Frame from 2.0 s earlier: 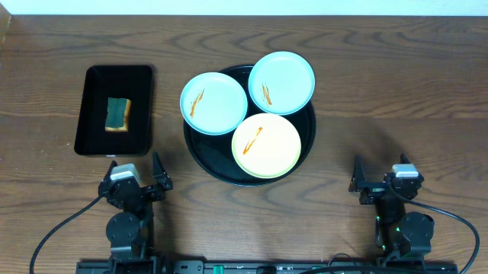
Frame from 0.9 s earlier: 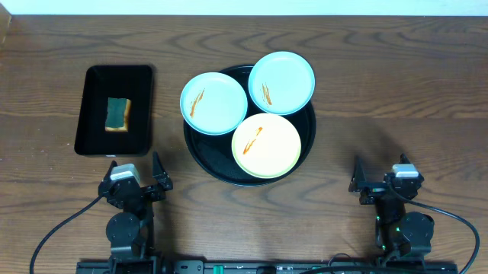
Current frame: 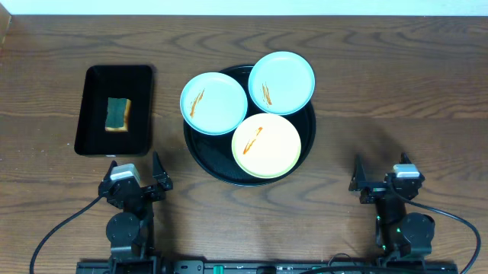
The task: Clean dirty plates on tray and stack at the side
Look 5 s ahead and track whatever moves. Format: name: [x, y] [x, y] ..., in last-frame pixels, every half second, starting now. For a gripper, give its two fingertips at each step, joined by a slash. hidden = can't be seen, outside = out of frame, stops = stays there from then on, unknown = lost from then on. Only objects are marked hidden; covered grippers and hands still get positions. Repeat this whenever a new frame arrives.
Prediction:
robot's left gripper: [116, 160]/[154, 153] [121, 160]/[159, 155] [118, 146]/[159, 143] [125, 136]/[164, 130] [130, 136]/[168, 131] [130, 136]/[168, 130] [130, 136]/[168, 130] [129, 136]/[165, 130] [108, 121]/[136, 114] [104, 120]/[125, 117] [109, 114]/[129, 115]
robot's right gripper: [357, 155]/[400, 154] [344, 157]/[383, 150] [337, 123]/[376, 113] [304, 106]/[337, 97] [299, 121]/[324, 116] [294, 144]/[314, 142] [293, 145]/[310, 144] [291, 142]/[304, 141] [283, 145]/[306, 143] stops

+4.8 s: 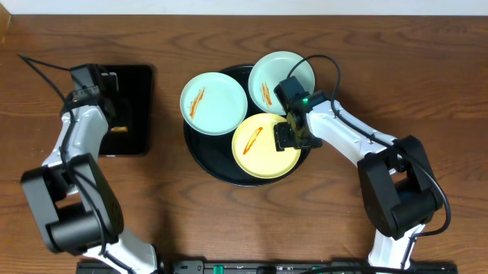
green and yellow sponge: [117, 115] [117, 115] [118, 115] [119, 114] [117, 110] [115, 107] [149, 112] [197, 124] [221, 132] [234, 136] [245, 140]
robot's left gripper: [105, 113]/[126, 114] [106, 109]/[126, 109] [108, 112]/[127, 112] [117, 112]/[119, 112] [111, 104]/[113, 104] [111, 105]/[112, 105] [138, 109]/[140, 110] [201, 121]/[202, 121] [225, 133]/[226, 134] [241, 135]/[242, 135] [244, 137]/[245, 137]
robot's right gripper: [282, 145]/[306, 143] [282, 145]/[306, 143] [282, 145]/[306, 143] [282, 145]/[306, 143] [282, 145]/[306, 143] [282, 146]/[306, 144] [277, 150]/[302, 148] [290, 149]/[298, 149] [295, 147]/[295, 147] stops

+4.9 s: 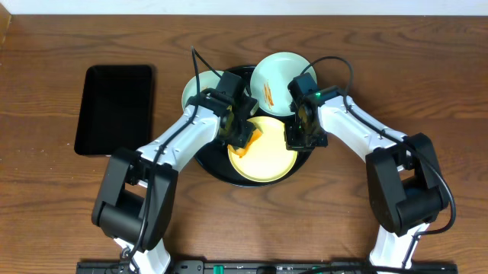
green and yellow sponge: [245, 139] [249, 142] [252, 146] [248, 147] [251, 145] [259, 142] [262, 145] [269, 144] [258, 144] [251, 140] [230, 126]
yellow plate: [262, 149] [263, 149] [263, 149] [264, 150] [265, 149] [265, 149] [265, 150] [265, 151] [262, 152] [264, 150] [277, 143]
robot's left gripper: [244, 137]/[245, 137] [246, 136]/[248, 137] [258, 143]/[259, 144] [237, 143]/[238, 143] [266, 150]/[267, 151] [253, 129]/[255, 129] [262, 151]/[263, 151] [263, 138]/[264, 138] [251, 142]/[252, 142] [250, 143]/[251, 143] [230, 112]/[231, 112]

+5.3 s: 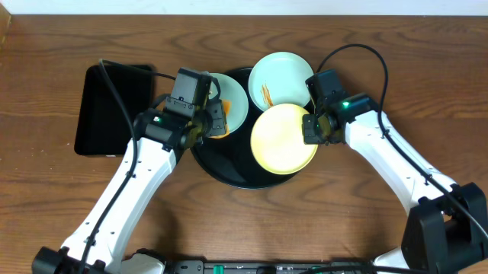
yellow plate: [284, 139] [288, 137] [297, 136] [323, 138] [345, 148] [345, 148] [344, 148] [340, 148] [346, 143] [371, 134] [379, 122]
robot's right gripper: [317, 133]/[317, 133] [318, 126]/[318, 126] [324, 118]/[324, 118] [321, 119]/[321, 119] [324, 128]/[351, 130] [357, 144]/[380, 153] [363, 158]/[377, 164] [368, 164]/[368, 164] [379, 158]/[379, 158] [404, 150]/[404, 150] [403, 133]/[415, 147]

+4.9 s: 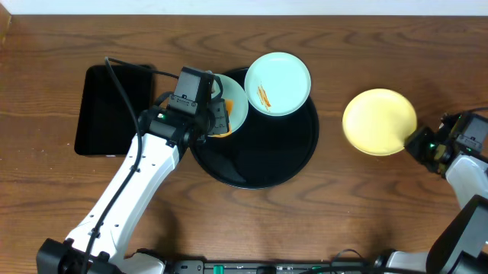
green and yellow sponge: [220, 119] [208, 115] [193, 112] [181, 112] [179, 112] [178, 113] [178, 113] [191, 120] [206, 132] [218, 145] [225, 148]
light blue plate: [215, 105] [215, 105] [215, 105] [215, 105] [213, 105] [211, 126] [238, 146] [240, 147] [239, 146] stops
robot's left gripper: [217, 115]/[219, 115] [217, 113]/[218, 113] [188, 109]/[190, 109] [174, 109]/[176, 109] [174, 111]/[176, 111] [174, 111]/[176, 111] [174, 111]/[176, 111] [188, 118]/[190, 118] [216, 135]/[217, 136] [213, 138]/[214, 138] [231, 155]/[232, 154]
robot's right gripper: [406, 136]/[412, 143] [385, 118]/[398, 132] [290, 97]/[310, 103] [251, 92]/[263, 95] [237, 119]/[243, 120] [245, 130]/[245, 130] [272, 146]/[272, 146] [272, 146]/[274, 146] [273, 146]/[273, 146] stops

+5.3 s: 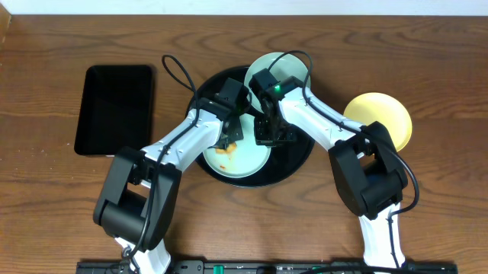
green and yellow sponge: [228, 139] [231, 141] [238, 142] [233, 145] [237, 148] [229, 145] [209, 146] [172, 121] stops
light blue plate: [236, 145] [236, 145] [236, 146] [236, 146] [236, 146] [236, 146] [236, 146] [236, 146] [228, 147] [225, 141] [236, 116]
robot's left gripper: [221, 133]/[222, 133] [226, 147]/[228, 147] [242, 134]/[243, 134] [214, 145]/[215, 145] [249, 147]/[250, 147] [218, 139]/[219, 139] [211, 140]/[212, 140] [166, 120]/[168, 120] stops
robot's right gripper: [269, 145]/[269, 145] [269, 145]/[269, 145] [269, 145]/[269, 145] [269, 145]/[269, 145] [269, 145]/[269, 145] [269, 145]/[269, 145] [269, 145]/[269, 145] [265, 144]/[269, 144] [258, 148]/[258, 148] [254, 147]/[254, 147] [283, 114]/[283, 114]

